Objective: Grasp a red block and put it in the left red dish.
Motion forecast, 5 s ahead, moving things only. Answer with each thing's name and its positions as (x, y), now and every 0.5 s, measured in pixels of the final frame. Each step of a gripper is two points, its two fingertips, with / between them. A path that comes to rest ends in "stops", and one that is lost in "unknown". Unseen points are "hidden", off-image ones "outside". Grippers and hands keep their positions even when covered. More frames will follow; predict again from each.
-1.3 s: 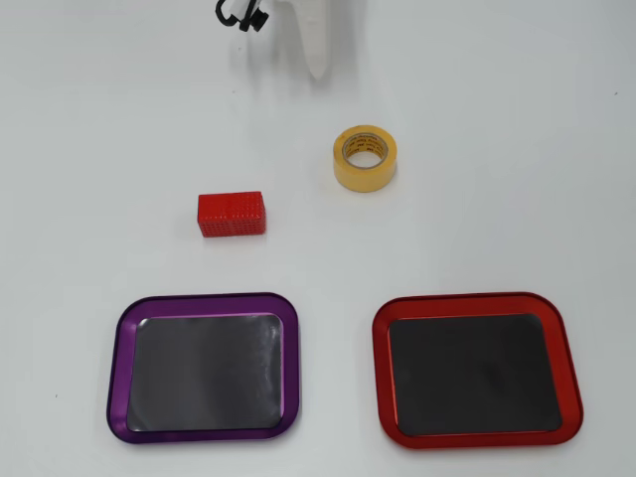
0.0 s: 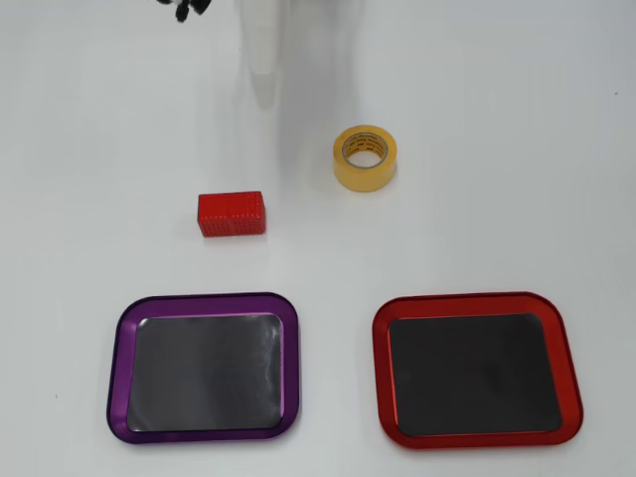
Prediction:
red block: (232, 214) (232, 214) (232, 214) (232, 213) (217, 194) (319, 102) (451, 216) (515, 298) (527, 356) (520, 383) (520, 383)
gripper: (274, 68)/(272, 101) (273, 125)/(283, 177) (241, 156)/(254, 208) (225, 171)/(234, 222) (219, 187)/(221, 197) (337, 119)/(337, 127) (490, 210)/(494, 219) (535, 329)/(540, 339) (534, 316)/(539, 327) (515, 285)/(536, 331) (549, 144)/(581, 183)

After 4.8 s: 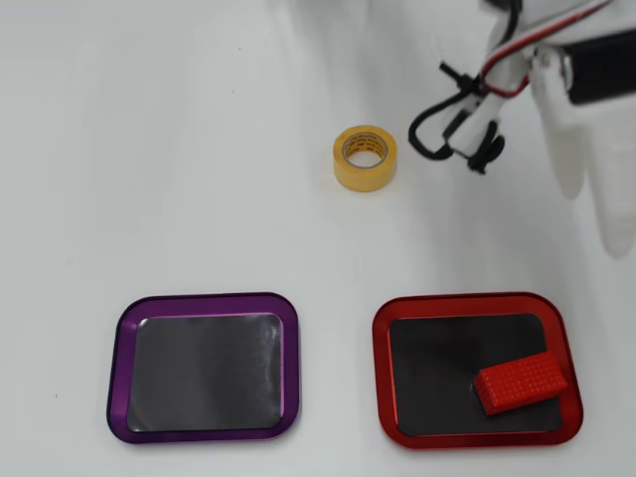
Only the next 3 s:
gripper: (571, 201)/(605, 241) (451, 44)/(466, 80) outside/(337, 30) (319, 18)/(316, 44) (289, 39)/(288, 55) (291, 65)/(290, 84) (293, 67)/(293, 68)

